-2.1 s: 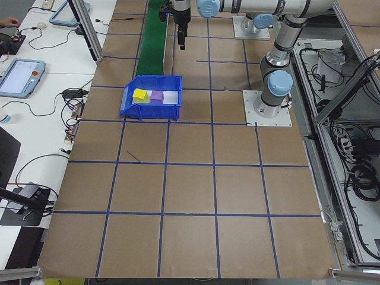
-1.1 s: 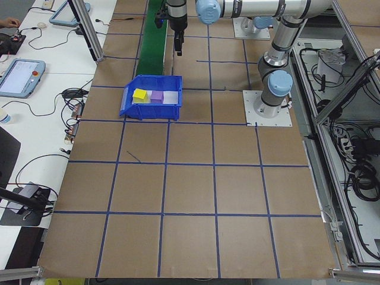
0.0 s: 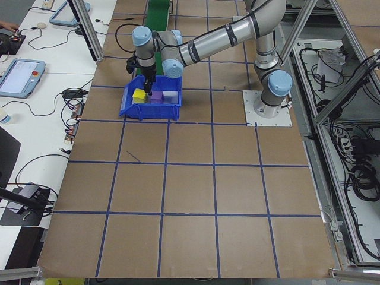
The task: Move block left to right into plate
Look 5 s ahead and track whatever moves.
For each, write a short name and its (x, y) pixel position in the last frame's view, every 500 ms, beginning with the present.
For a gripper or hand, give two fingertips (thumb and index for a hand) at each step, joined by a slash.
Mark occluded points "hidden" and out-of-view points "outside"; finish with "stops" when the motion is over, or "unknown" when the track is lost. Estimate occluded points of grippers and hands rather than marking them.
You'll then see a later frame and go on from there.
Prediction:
purple block: (157, 97) (157, 97) (157, 97) (155, 91) (153, 78) (152, 66) (154, 53) (153, 56) (153, 59) (153, 56) (153, 53)
human hand: (15, 30)/(19, 28) (17, 27)/(21, 24) (19, 24)/(23, 19) (19, 23)/(24, 18) (19, 24)/(23, 19) (18, 24)/(23, 20) (18, 25)/(23, 21) outside outside outside outside
robot's left gripper: (150, 94)/(154, 81) (151, 98)/(154, 86) (154, 101)/(157, 92) (155, 101)/(156, 97) (149, 81)/(150, 78) (151, 51)/(152, 48) (152, 49)/(154, 46) (149, 61)/(155, 50) (144, 58)/(150, 48) (136, 73)/(141, 62) (135, 92)/(140, 80)

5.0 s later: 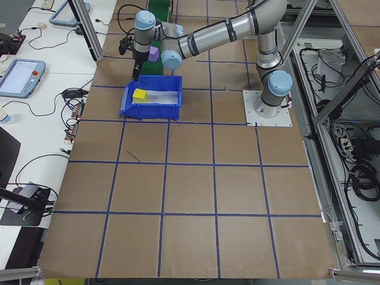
purple block: (153, 54) (153, 47) (154, 44) (154, 41) (154, 38) (155, 35) (155, 33) hidden hidden hidden hidden
yellow block: (140, 96) (140, 96) (140, 97) (140, 97) (139, 89) (138, 69) (141, 56) (147, 54) (149, 61) stops
robot's left gripper: (135, 90)/(140, 78) (138, 100)/(142, 88) (138, 101)/(142, 89) (139, 101)/(142, 93) (138, 99)/(140, 95) (134, 77)/(136, 73) (142, 53)/(144, 49) (148, 57)/(150, 53) (149, 63)/(152, 57) (147, 63)/(152, 52) (153, 60)/(156, 49)
robot's right gripper: outside outside outside outside outside outside outside outside outside (160, 1)/outside (161, 3)/(162, 1)

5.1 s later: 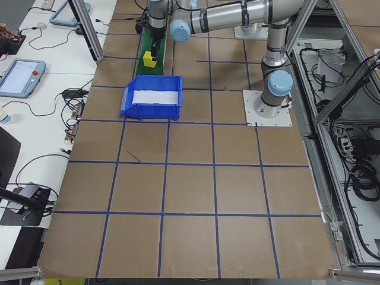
yellow block: (150, 59) (150, 56) (151, 52) (151, 48) (152, 46) (152, 42) (153, 38) (153, 35) (154, 32) (154, 29) (155, 26)
robot's left gripper: (155, 60)/(158, 49) (174, 58)/(174, 46) (178, 58)/(178, 46) stops
robot's right gripper: (160, 3)/(161, 1) (160, 2)/(161, 0) (160, 2)/outside (158, 4)/(161, 1) (157, 6)/(160, 3) (157, 11)/(159, 8) (158, 10)/(159, 9) outside outside outside outside

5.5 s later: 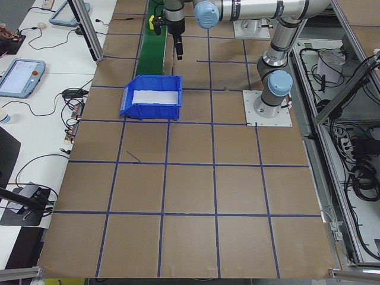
yellow block: (155, 23) (155, 20) (156, 17) (157, 14) (157, 12) (157, 10) (157, 8) hidden hidden hidden hidden
robot's right gripper: outside outside outside outside outside (154, 5)/(157, 2) (155, 13)/(156, 10) (156, 9)/(157, 7) outside outside outside

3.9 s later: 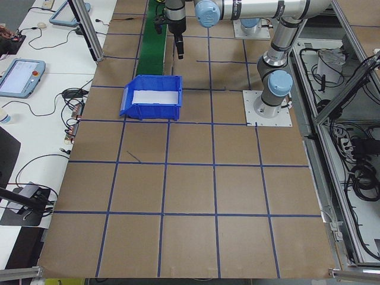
robot's right gripper: (160, 1)/outside outside outside outside outside outside outside outside outside outside outside

